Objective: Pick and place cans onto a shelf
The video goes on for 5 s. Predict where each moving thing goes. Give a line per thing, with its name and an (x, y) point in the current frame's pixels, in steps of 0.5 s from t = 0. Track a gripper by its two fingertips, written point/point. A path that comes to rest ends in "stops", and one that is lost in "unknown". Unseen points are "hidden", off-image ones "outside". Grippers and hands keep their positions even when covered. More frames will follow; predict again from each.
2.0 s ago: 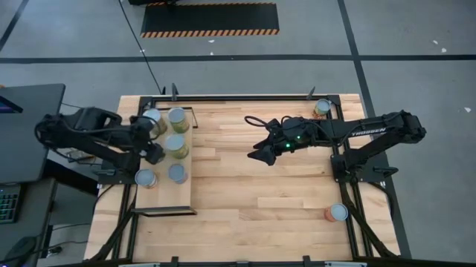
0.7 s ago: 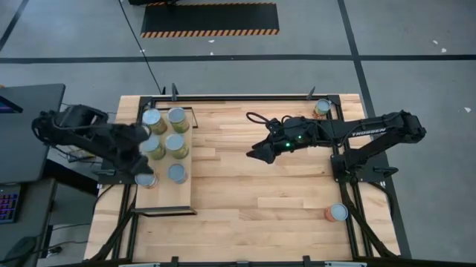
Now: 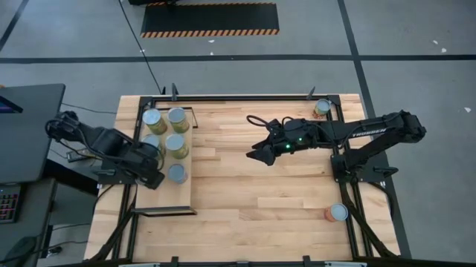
robot's left gripper: (143, 177)/(157, 185) (147, 175)/(162, 184) (149, 171)/(164, 179) (151, 171)/(165, 180) (188, 154)/(194, 166) (194, 109)/(198, 128) (201, 96)/(208, 113) (204, 103)/(208, 121) (204, 104)/(210, 122) (202, 96)/(211, 113) (202, 98)/(210, 115)
robot's right gripper: (246, 155)/(252, 148) (246, 155)/(252, 148) (246, 156)/(252, 148) (246, 156)/(252, 148) (259, 139)/(264, 129) (291, 110)/(305, 106) (314, 104)/(331, 107) (319, 103)/(334, 109) (313, 105)/(327, 112) (311, 102)/(320, 114) (310, 106)/(314, 119)

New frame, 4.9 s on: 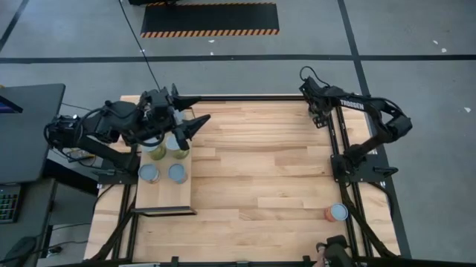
green and red labelled can: (321, 109) (323, 110) (311, 109) (294, 133) (287, 174) (292, 198) (275, 194) (263, 190) (261, 189) (255, 188) (250, 186)
robot's left gripper: (202, 98)/(211, 115) (201, 100)/(210, 117) (194, 107)/(200, 125) (185, 105)/(190, 125) (183, 105)/(189, 126) (184, 106)/(189, 127) (184, 106)/(189, 127) (185, 113)/(189, 133) (196, 122)/(197, 144) (208, 128)/(209, 150) (213, 127)/(215, 150)
robot's right gripper: (310, 104)/(315, 118) (309, 108)/(315, 121) (305, 110)/(313, 119) (275, 132)/(286, 132) (282, 186)/(293, 186) (287, 203)/(300, 202) (267, 196)/(282, 198) (267, 202)/(272, 192) (263, 195)/(261, 177) (267, 190)/(266, 172) (258, 190)/(258, 172)

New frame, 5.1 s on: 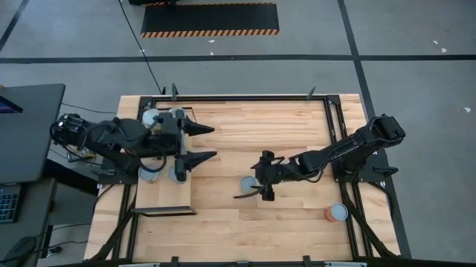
green and red labelled can: (248, 185) (248, 185) (248, 185) (248, 185) (248, 185) (249, 184) (250, 178) (242, 177) (203, 207) (171, 197) (159, 194)
robot's left gripper: (215, 129)/(217, 151) (238, 145)/(242, 165) (256, 175)/(251, 193) (261, 175)/(254, 192) (258, 177)/(251, 193) (254, 174)/(248, 190) (254, 171)/(252, 184) (241, 164)/(247, 175) (192, 209)/(199, 217) (141, 192)/(153, 199) (154, 187)/(163, 199)
robot's right gripper: (251, 187)/(251, 170) (284, 166)/(288, 149) (290, 156)/(295, 141) (285, 168)/(292, 154) (282, 170)/(289, 156) (280, 170)/(287, 157) (280, 172)/(287, 157) (285, 167)/(290, 151) (273, 148)/(279, 133) (266, 148)/(275, 134) (263, 152)/(272, 140)

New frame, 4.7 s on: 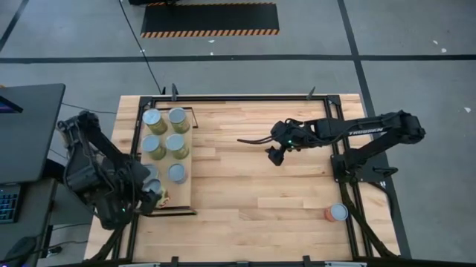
green and red labelled can: (156, 193) (162, 196) (163, 196) (164, 192) (159, 193) (156, 194) (156, 194) (156, 194) hidden (144, 197) (144, 197)
robot's left gripper: (150, 188)/(160, 197) (158, 188)/(166, 202) (156, 191)/(165, 205) (160, 184)/(168, 199) (156, 186)/(165, 202) (151, 190)/(159, 206) (148, 190)/(158, 207) (159, 181)/(167, 199) (174, 187)/(177, 201) (160, 190)/(160, 190) (160, 189)/(161, 190)
robot's right gripper: (265, 151)/(274, 138) (263, 151)/(272, 140) (263, 156)/(272, 144) (263, 156)/(271, 145) (263, 159)/(271, 147) stops

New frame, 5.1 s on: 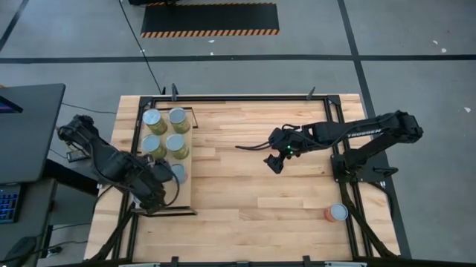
robot's left gripper: (162, 187)/(162, 188) (211, 152)/(211, 152) (228, 114)/(228, 114) (197, 132)/(199, 134) (203, 122)/(211, 133) (213, 117)/(221, 128) (230, 116)/(239, 126) (232, 138)/(236, 152) (209, 141)/(209, 156) (199, 151)/(196, 166) (195, 155)/(193, 173)
robot's right gripper: (264, 162)/(272, 149) (286, 174)/(291, 158) (311, 181)/(316, 165) (310, 183)/(314, 167) (334, 213)/(335, 192) (343, 222)/(338, 201) (344, 219)/(337, 199) (340, 213)/(332, 199) (293, 202)/(290, 189) (250, 191)/(260, 183) (248, 189)/(262, 179)

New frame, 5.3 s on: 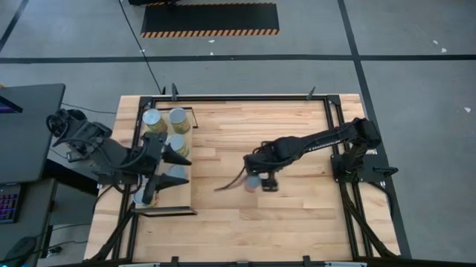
orange labelled can: (253, 182) (248, 185) (245, 190) (238, 197) (239, 197) (239, 197) hidden hidden hidden hidden hidden
robot's left gripper: (192, 164)/(190, 181) (202, 161)/(204, 176) (201, 151)/(205, 165) (201, 153)/(206, 167) (203, 169)/(206, 184) (225, 183)/(234, 200) (239, 189)/(241, 208) (240, 189)/(239, 207) (244, 188)/(245, 207) (242, 193)/(243, 207) (240, 186)/(242, 207)
robot's right gripper: (262, 183)/(264, 164) (258, 185)/(256, 171) (257, 179)/(254, 165) (246, 192)/(247, 179) (253, 181)/(257, 169) (285, 163)/(290, 151) (285, 176)/(290, 165) (281, 181)/(286, 170) stops

